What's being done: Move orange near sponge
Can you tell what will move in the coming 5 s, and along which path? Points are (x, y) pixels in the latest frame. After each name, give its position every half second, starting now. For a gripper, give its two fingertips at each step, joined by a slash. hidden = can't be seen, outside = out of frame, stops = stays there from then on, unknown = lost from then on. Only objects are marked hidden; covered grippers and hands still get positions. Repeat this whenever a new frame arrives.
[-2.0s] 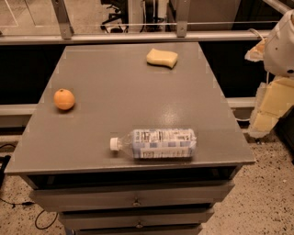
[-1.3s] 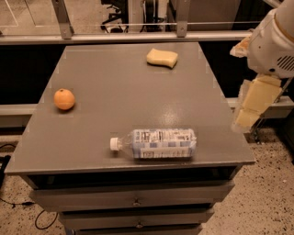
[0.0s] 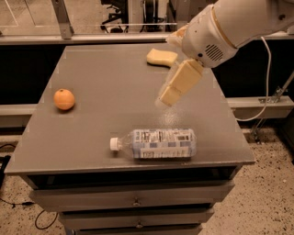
orange: (64, 99) (64, 99) (64, 99) (64, 99) (64, 99) (64, 99) (64, 99) (71, 96) (92, 87) (109, 80) (119, 78)
robot gripper: (160, 105)/(168, 40) (127, 112)/(143, 57) (102, 115)/(120, 67) (85, 117)/(102, 72) (69, 120)/(85, 75) (62, 119)/(78, 74) (56, 117)/(70, 79) (63, 105)/(68, 87) (84, 95)/(90, 78) (101, 87)/(108, 71) (111, 85)/(119, 68)

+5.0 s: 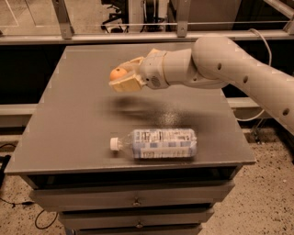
orange: (119, 78) (159, 60) (184, 49) (197, 45) (198, 46) (195, 55) (192, 60) (187, 62) stops
robot gripper: (111, 85)/(119, 68) (150, 68)/(158, 50) (175, 57)/(183, 40) (187, 51)/(195, 36) (189, 52)/(197, 38) (187, 59)/(194, 47) (184, 64)/(191, 52) (178, 69)/(190, 53) (175, 77)/(201, 50) (184, 76)/(212, 43) (193, 75)/(222, 37)

